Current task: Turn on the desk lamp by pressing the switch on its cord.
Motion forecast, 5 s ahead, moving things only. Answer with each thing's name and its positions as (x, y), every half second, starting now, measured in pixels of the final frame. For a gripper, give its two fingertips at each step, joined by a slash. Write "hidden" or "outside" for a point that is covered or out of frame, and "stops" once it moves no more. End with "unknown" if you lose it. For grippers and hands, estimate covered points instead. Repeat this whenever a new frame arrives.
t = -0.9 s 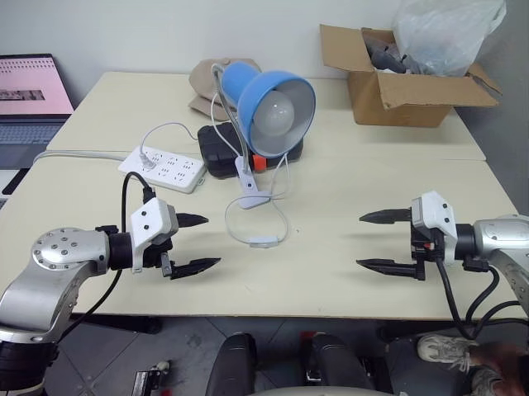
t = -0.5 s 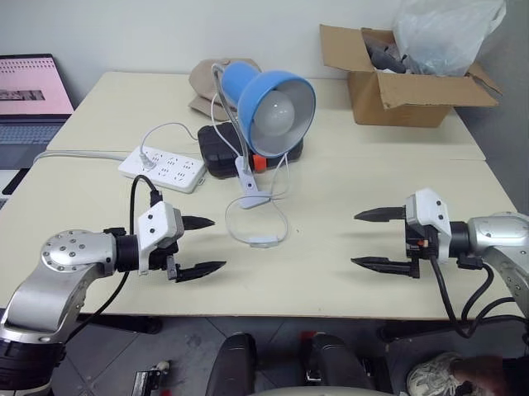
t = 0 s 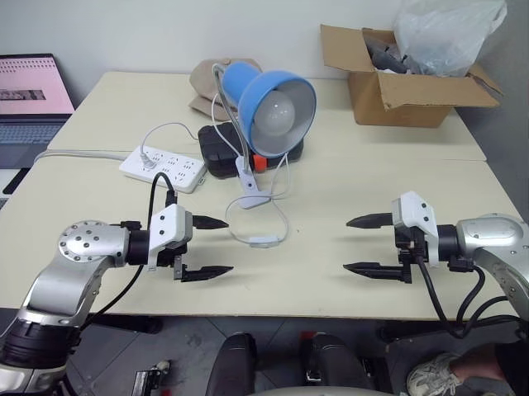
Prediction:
white inline cord switch: (264, 242) (264, 242) (264, 242) (266, 239) (284, 240) (290, 235) (293, 234) (295, 235) (296, 235) (295, 233) (296, 229)
left gripper: (229, 225)/(234, 267) (246, 225)/(251, 263) (256, 229)/(259, 257) (258, 235)/(261, 248) (277, 237)/(278, 246) (284, 232)/(285, 241) (287, 231)/(288, 241) (289, 231)/(289, 242) (289, 231)/(290, 241) (287, 228)/(288, 240) (286, 217)/(287, 238)
right gripper: (345, 224)/(343, 266) (337, 224)/(333, 264) (334, 224)/(330, 266) (333, 225)/(328, 267) (316, 219)/(309, 260) (300, 220)/(294, 258) (297, 223)/(292, 250) (295, 228)/(293, 243) (293, 225)/(291, 249) (297, 220)/(293, 256) (325, 222)/(317, 260)

